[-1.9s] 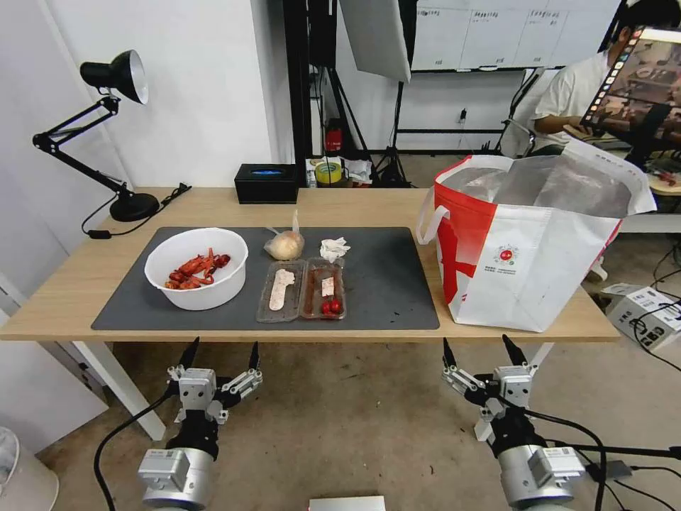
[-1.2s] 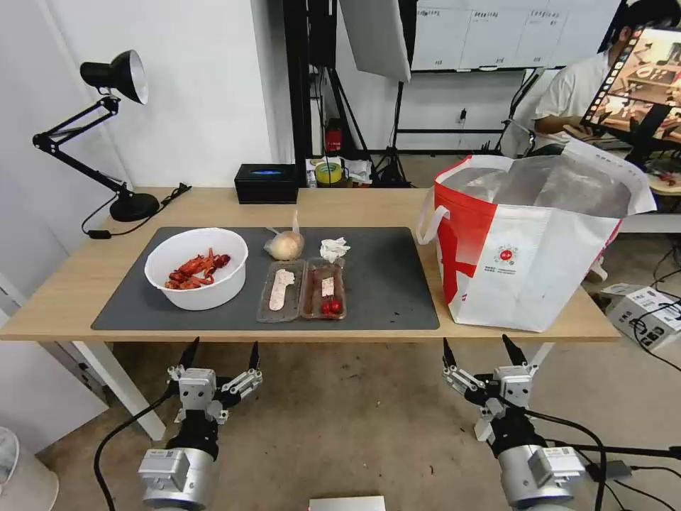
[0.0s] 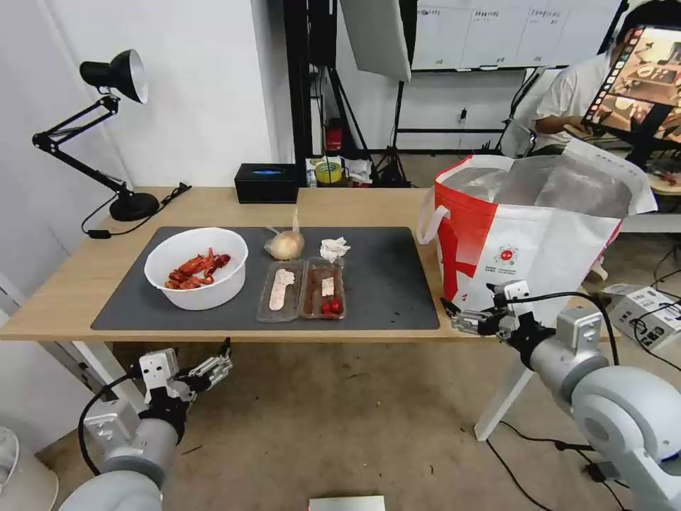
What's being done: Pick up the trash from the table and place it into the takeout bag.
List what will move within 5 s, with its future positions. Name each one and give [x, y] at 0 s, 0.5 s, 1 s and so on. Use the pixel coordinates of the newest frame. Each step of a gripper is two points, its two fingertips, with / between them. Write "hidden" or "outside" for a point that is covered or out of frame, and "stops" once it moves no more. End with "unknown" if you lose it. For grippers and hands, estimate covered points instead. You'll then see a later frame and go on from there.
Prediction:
clear plastic clamshell food box: [302, 290] [302, 290] [302, 290] [302, 290] [302, 290] [302, 290] [302, 290] [300, 288] [302, 285] [311, 283] [319, 283]
robot's left gripper: [179, 350]/[229, 339] [187, 349]/[233, 333] [239, 347]/[259, 310] [267, 334]/[284, 297] [289, 328]/[304, 291] [292, 325]/[308, 289] [293, 324]/[308, 289] [282, 317]/[295, 282] [278, 306]/[289, 271] [286, 285]/[298, 252] [305, 270]/[325, 242]
robot's right gripper: [490, 287]/[443, 301] [473, 294]/[429, 304] [458, 301]/[414, 309] [461, 306]/[416, 314] [468, 307]/[423, 314] [468, 310]/[424, 317] [465, 312]/[422, 318] [459, 316]/[416, 321] [458, 319]/[415, 325] [461, 321]/[417, 327] [472, 324]/[427, 330]

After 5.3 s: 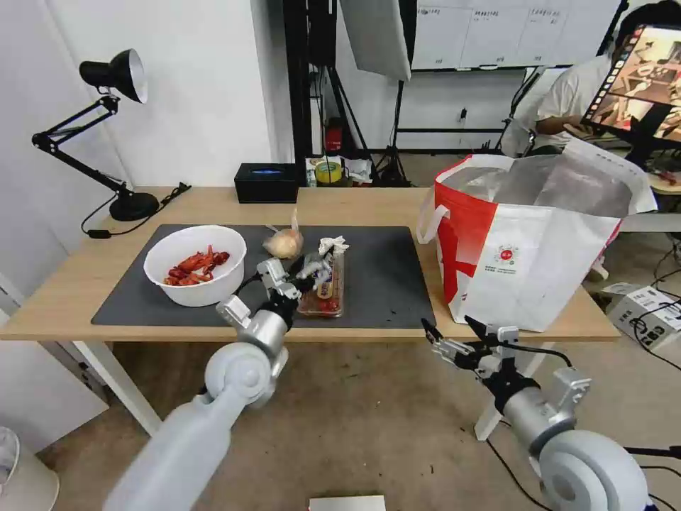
clear plastic clamshell food box: [320, 283] [320, 284] [321, 285] [321, 285] [321, 285] [321, 285] [320, 285] [320, 285] [315, 287] [317, 287] [334, 256]
robot's left gripper: [307, 258]/[341, 253] [325, 258]/[345, 276] [324, 285]/[328, 290] [315, 289]/[315, 289] [319, 295]/[319, 296] [314, 298]/[314, 299] [314, 300]/[314, 300] [315, 300]/[315, 301] [313, 302]/[313, 302] [306, 301]/[306, 301] [278, 308]/[278, 308]
robot's right gripper: [461, 317]/[420, 319] [443, 286]/[416, 273] [405, 275]/[383, 257] [370, 278]/[342, 260] [351, 280]/[321, 262] [340, 281]/[309, 264] [332, 285]/[301, 268] [329, 289]/[299, 272] [322, 291]/[307, 282] [322, 287]/[322, 287] [337, 261]/[337, 261]

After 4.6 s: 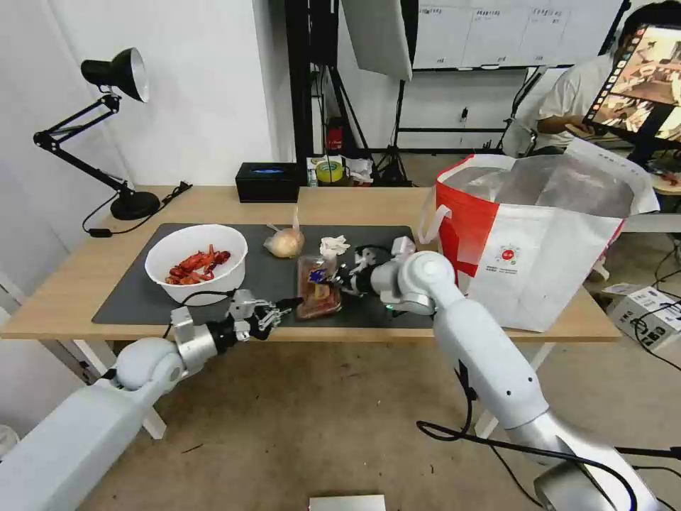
clear plastic clamshell food box: [318, 286] [339, 248] [416, 167] [514, 134] [527, 157] hidden hidden hidden hidden hidden hidden
robot's left gripper: [300, 300]/[300, 300] [269, 313]/[273, 316] [243, 319]/[264, 336] [242, 318]/[274, 344] [246, 323]/[279, 348] [248, 324]/[281, 350] [246, 320]/[279, 345] [221, 317]/[259, 337] [186, 319]/[229, 331] [171, 327]/[217, 337] [169, 330]/[214, 339]
robot's right gripper: [325, 282]/[325, 281] [342, 246]/[342, 246] [417, 154]/[417, 154] [538, 132]/[537, 132] [532, 162]/[532, 161] [529, 187]/[517, 175] [530, 172]/[503, 144] [467, 188]/[420, 196] [452, 269]/[405, 284] [455, 306]/[408, 318] [455, 322]/[408, 333]

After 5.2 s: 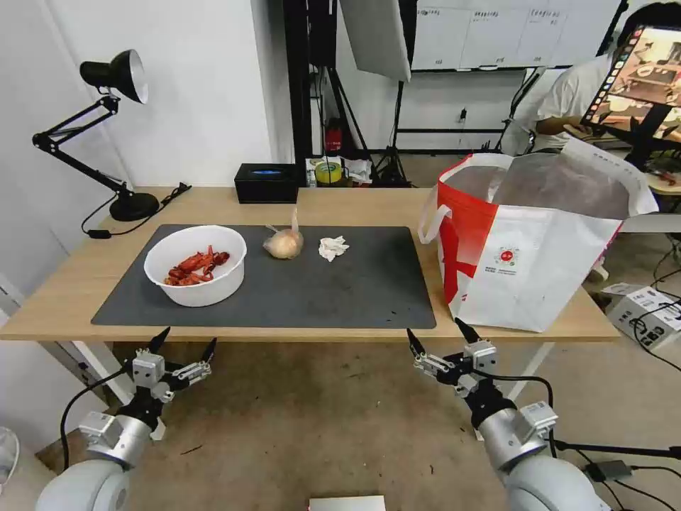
crumpled white tissue: [333, 248] [333, 248] [333, 248] [333, 248] [333, 248] [333, 248] [333, 248] [333, 247] [331, 241] [346, 223] [410, 192]
robot's right gripper: [456, 322]/[409, 332] [452, 317]/[406, 328] [421, 285]/[378, 300] [371, 240]/[332, 251] [354, 229]/[317, 235] [347, 234]/[312, 239] [345, 237]/[311, 242] [347, 243]/[314, 248] [342, 243]/[324, 245] [335, 220]/[335, 220] [381, 161]/[381, 161]

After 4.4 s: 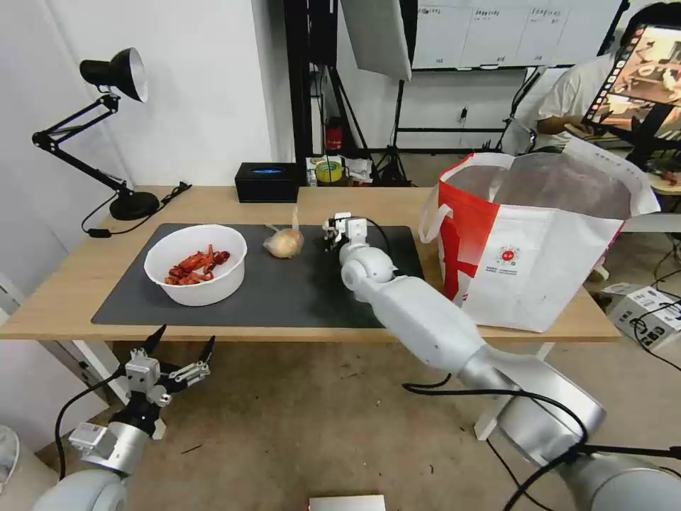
crumpled white tissue: [333, 229] [397, 198] [461, 168] [512, 144] hidden hidden hidden hidden hidden hidden hidden
robot's left gripper: [167, 327]/[214, 337] [172, 329]/[219, 339] [179, 327]/[226, 337] [180, 326]/[227, 337] [180, 327]/[228, 338] [177, 327]/[225, 338] [170, 326]/[219, 336] [159, 329]/[209, 338] [163, 339]/[212, 349] stops
robot's right gripper: [333, 230]/[331, 230] [361, 175]/[361, 175] [481, 129]/[481, 129] [511, 156]/[509, 156] [535, 163]/[502, 160] [540, 164]/[488, 159] [471, 174]/[421, 182] [458, 252]/[409, 265] [457, 319]/[410, 327] [455, 335]/[409, 343] [426, 311]/[383, 321]

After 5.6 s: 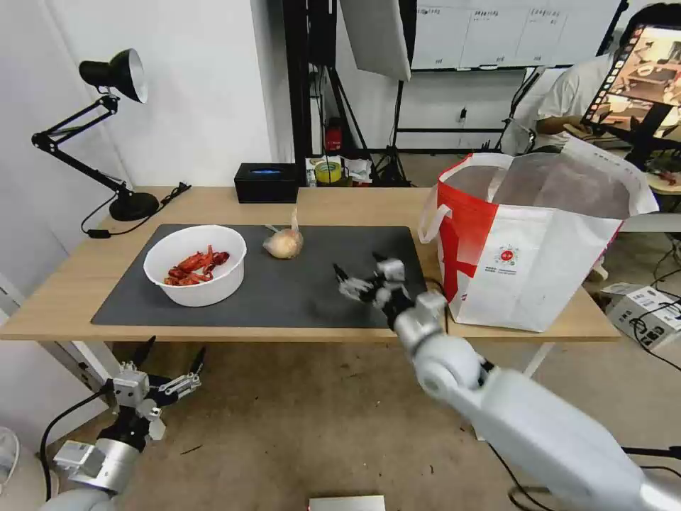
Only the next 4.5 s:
bun in clear plastic wrap: [284, 242] [284, 242] [284, 242] [284, 242] [284, 242] [284, 242] [284, 242] [286, 240] [288, 237] [305, 218]
robot's right gripper: [373, 254]/[333, 264] [332, 223]/[294, 231] [306, 223]/[270, 229] [309, 222]/[275, 230] [304, 228]/[271, 239] [301, 232]/[270, 245] [301, 236]/[270, 249] [297, 238]/[279, 246] [290, 243]/[287, 244] [300, 222]/[298, 222]

